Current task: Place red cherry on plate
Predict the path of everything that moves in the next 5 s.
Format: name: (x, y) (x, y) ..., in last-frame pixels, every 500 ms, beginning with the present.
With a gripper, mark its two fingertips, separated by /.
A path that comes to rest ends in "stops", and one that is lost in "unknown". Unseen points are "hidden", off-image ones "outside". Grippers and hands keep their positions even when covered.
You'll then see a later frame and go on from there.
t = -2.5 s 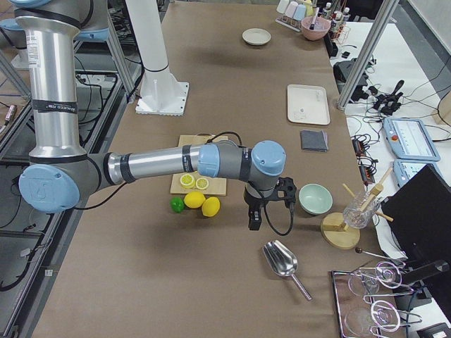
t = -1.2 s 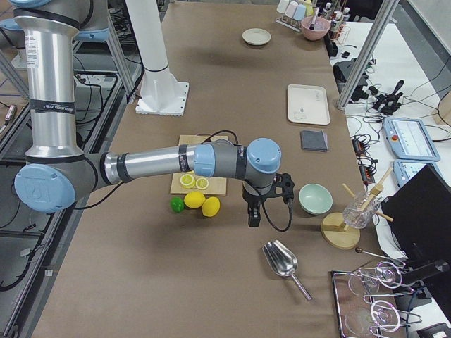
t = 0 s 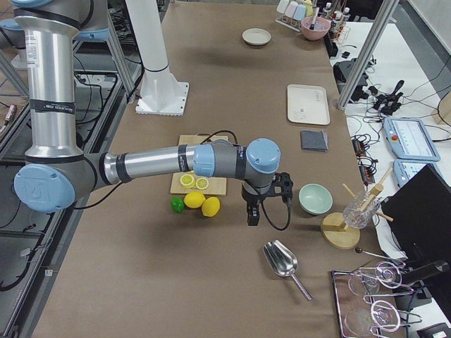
right gripper: outside outside outside outside outside (261, 23)/(261, 21) (259, 30)/(259, 28) (256, 33)/(256, 31) (256, 30)/(256, 28) (257, 27)/(257, 25) (258, 26)/(258, 24)

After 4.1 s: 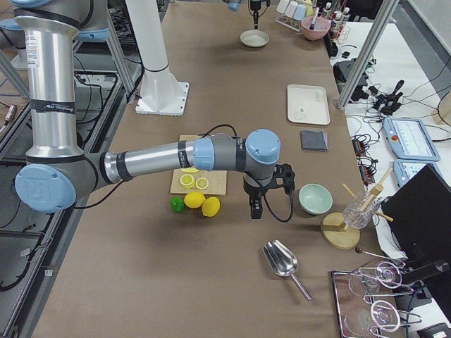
round cream plate: (254, 39) (254, 39) (254, 39) (254, 38) (253, 38) (253, 38) (259, 37) (265, 36) (270, 36) (262, 55) (253, 74)
left gripper: (256, 218)/(256, 215) (256, 218)/(256, 215) (256, 218)/(256, 215) (256, 218)/(256, 214) (256, 217)/(256, 213) (257, 216)/(257, 213) (257, 216)/(257, 212) (258, 216)/(258, 212) (259, 214)/(259, 211) (257, 186)/(257, 183) (255, 158)/(255, 155)
right gripper: (256, 29)/(256, 27) (257, 27)/(257, 25) (258, 26)/(258, 24) (256, 29)/(256, 27) (254, 32)/(254, 30) (252, 35)/(252, 33) (257, 33)/(257, 31) (263, 31)/(263, 29) (268, 30)/(268, 27) (258, 49)/(258, 46) (249, 68)/(249, 65)

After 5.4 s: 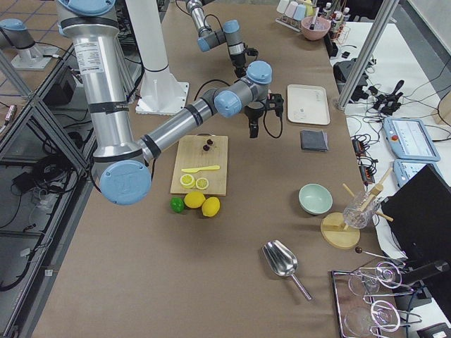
round cream plate: (247, 88) (247, 93) (247, 98) stops
pair of dark red cherries: (208, 145) (208, 145) (208, 145) (208, 145) (208, 145) (208, 145) (208, 144) (208, 143) (218, 126) (230, 106) (239, 95)
left gripper: (254, 138)/(254, 135) (245, 139)/(245, 136) (237, 139)/(237, 136) (228, 141)/(228, 138) (221, 144)/(219, 141) (213, 146)/(211, 144) (213, 145)/(210, 143) (213, 144)/(210, 142) (222, 127)/(221, 124) (234, 108)/(233, 104) (243, 96)/(244, 92)
right gripper: (242, 81)/(242, 79) (243, 85)/(243, 83) (244, 90)/(244, 87) (247, 89)/(247, 87) (251, 84)/(251, 82) (254, 79)/(255, 77) (254, 79)/(255, 77) (254, 80)/(255, 77) (260, 73)/(261, 71) (267, 65)/(267, 63) (271, 60)/(272, 58)

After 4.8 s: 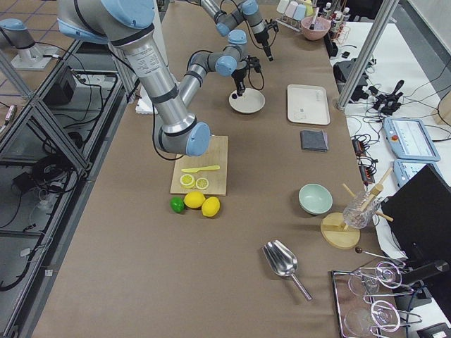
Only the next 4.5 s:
pair of dark red cherries: (237, 94) (244, 95) (248, 97) (246, 99) stops
left gripper: (240, 96)/(241, 92) (247, 96)/(248, 93) (251, 96)/(252, 93) (249, 96)/(250, 93) (254, 102)/(255, 98) (263, 126)/(264, 123) (264, 176)/(263, 173) (264, 219)/(262, 217) (257, 228)/(256, 225) (246, 239)/(246, 236)
right gripper: (271, 61)/(271, 58) (271, 60)/(272, 58) (272, 59)/(273, 57) (272, 59)/(272, 57) (272, 48)/(273, 46) (273, 30)/(273, 28) outside outside outside outside

